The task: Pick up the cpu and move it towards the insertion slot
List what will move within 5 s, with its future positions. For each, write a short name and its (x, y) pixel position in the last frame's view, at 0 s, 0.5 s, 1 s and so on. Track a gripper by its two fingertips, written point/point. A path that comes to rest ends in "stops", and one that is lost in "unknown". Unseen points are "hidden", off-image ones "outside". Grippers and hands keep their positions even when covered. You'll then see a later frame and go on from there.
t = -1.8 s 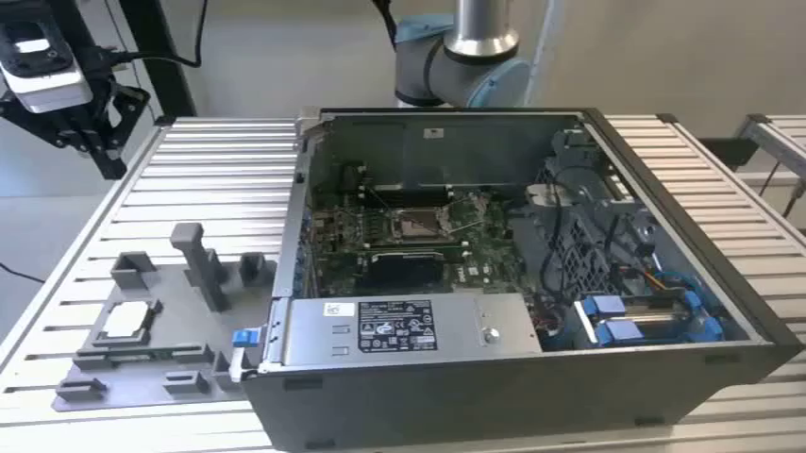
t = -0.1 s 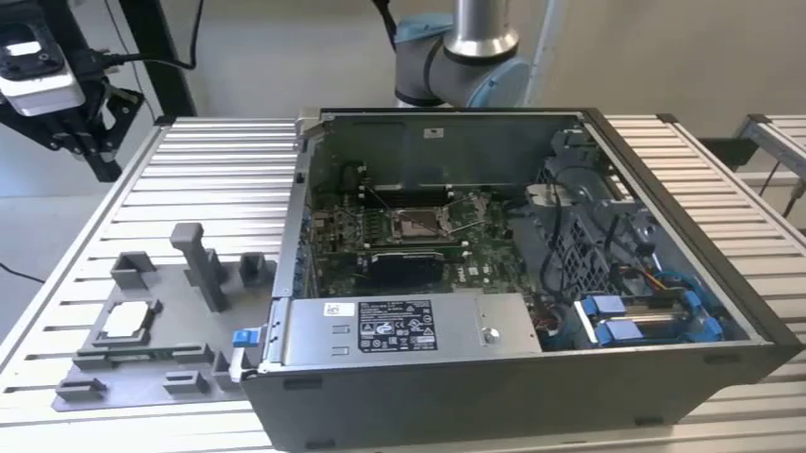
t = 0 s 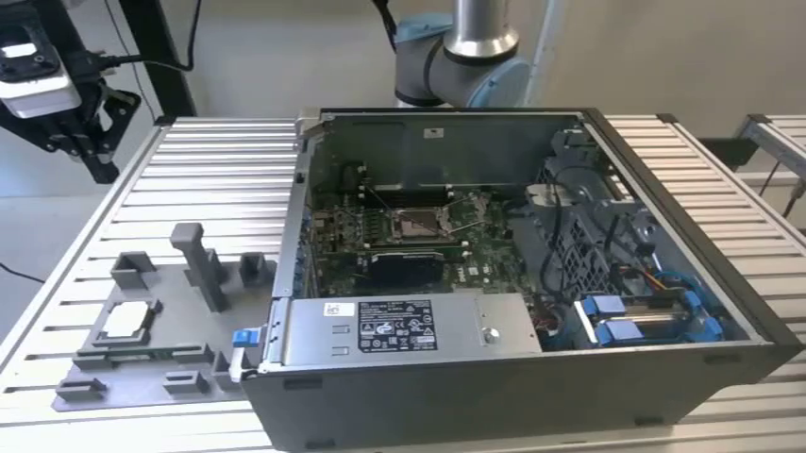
gripper: (105, 170)/(105, 170) (95, 181)/(95, 181) (86, 189)/(86, 189) (82, 189)/(82, 189) (82, 189)/(82, 189) (82, 189)/(82, 189) (82, 190)/(82, 190) (83, 197)/(83, 197) (83, 203)/(83, 203) (84, 212)/(84, 212) (85, 220)/(85, 220)

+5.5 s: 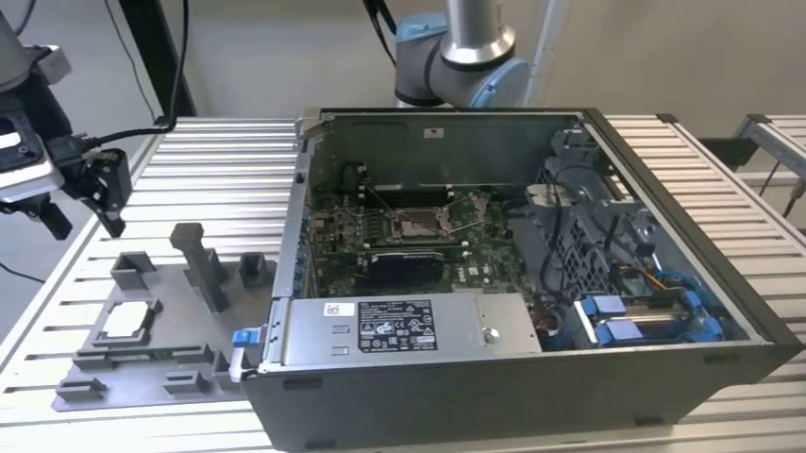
gripper: (86, 227)/(86, 227) (124, 224)/(37, 225) (126, 230)/(40, 232) (128, 238)/(42, 240) (128, 250)/(43, 252) (128, 261)/(43, 263) (130, 268)/(45, 271) (132, 274)/(49, 276) (135, 279)/(53, 282) (138, 283)/(57, 286) (140, 288)/(60, 291)

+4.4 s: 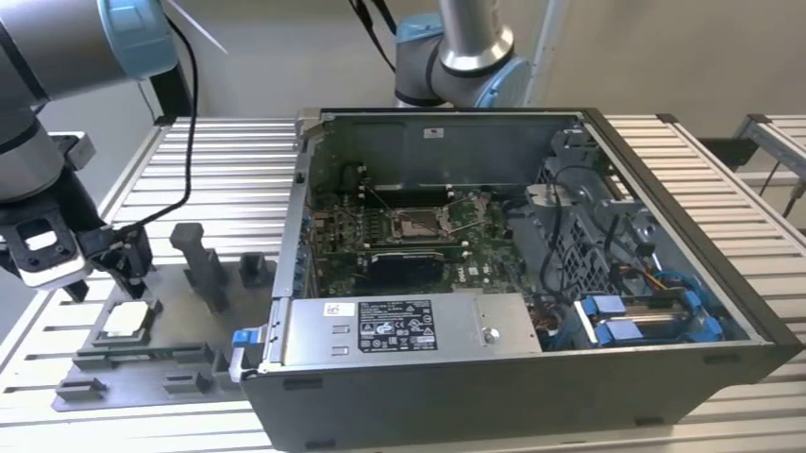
gripper: (137, 283)/(56, 285) (140, 287)/(60, 290) (142, 292)/(63, 295) (145, 296)/(67, 300) (146, 301)/(69, 304) (147, 305)/(71, 308) stops

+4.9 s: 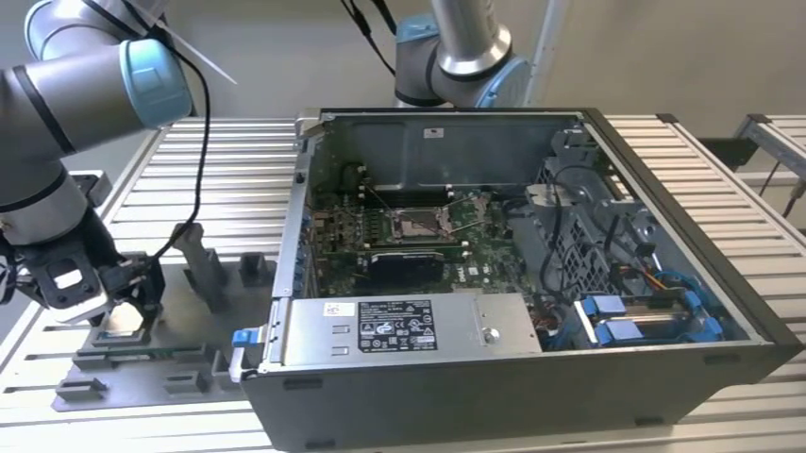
silver square CPU: (126, 318) (126, 318) (126, 318) (124, 318) (122, 316) (118, 313) (109, 304) (106, 301) (102, 296) (96, 288) (86, 276)
gripper: (148, 308)/(72, 312) (148, 309)/(72, 312) (148, 309)/(73, 313) (142, 311)/(81, 313) (115, 317)/(115, 317) (112, 312)/(112, 312) (105, 302)/(105, 302) (104, 300)/(104, 300) (102, 298)/(102, 298) (95, 287)/(95, 287) (86, 274)/(86, 274)

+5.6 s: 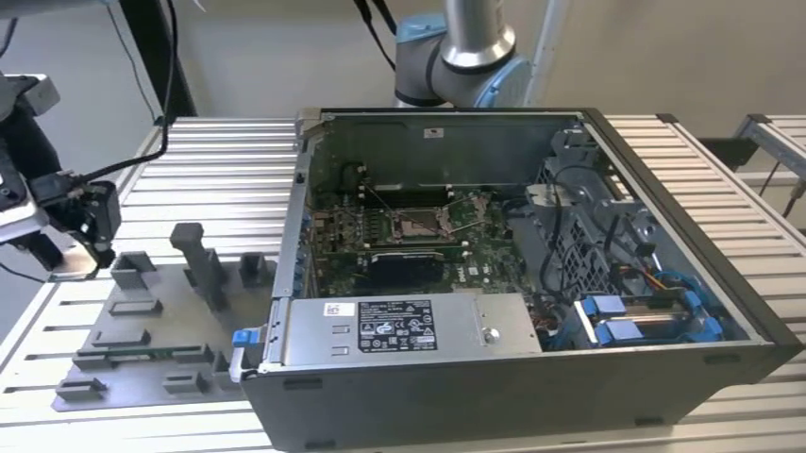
silver square CPU: (74, 262) (62, 248) (54, 236) (53, 229) (52, 222) (51, 214) (60, 210) (72, 208) (76, 205) (74, 201) (95, 201)
gripper: (76, 258)/(76, 258) (66, 244)/(66, 244) (56, 229)/(56, 229) (45, 212)/(45, 212) (41, 206)/(41, 206) (47, 206)/(47, 206) (67, 206)/(67, 206) (84, 206)/(84, 206) (82, 199)/(82, 199) (82, 199)/(82, 199) (102, 198)/(102, 198)

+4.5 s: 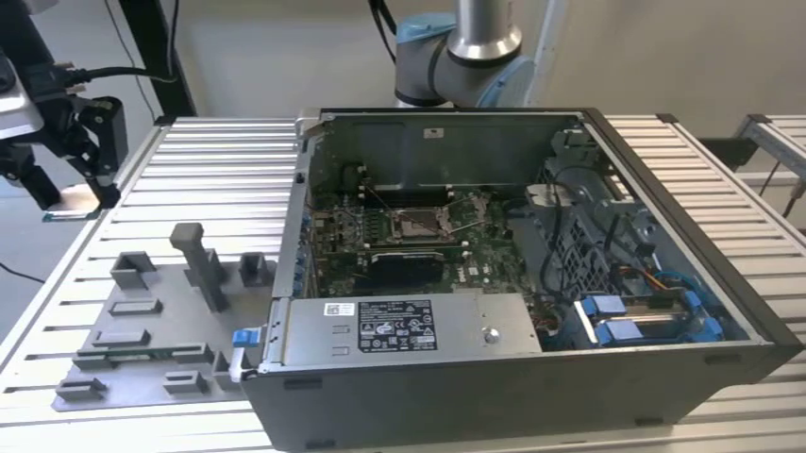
silver square CPU: (74, 201) (95, 201) (117, 200) (135, 199) (150, 199) (164, 199) (179, 198) (194, 197) (210, 196) (233, 196) (257, 195)
gripper: (82, 199)/(82, 199) (102, 198)/(102, 198) (124, 198)/(124, 198) (141, 198)/(141, 198) (159, 198)/(159, 198) (172, 198)/(172, 198) (172, 198)/(172, 198) (187, 198)/(187, 198) (212, 198)/(212, 198) (236, 198)/(236, 198) (260, 198)/(260, 198)

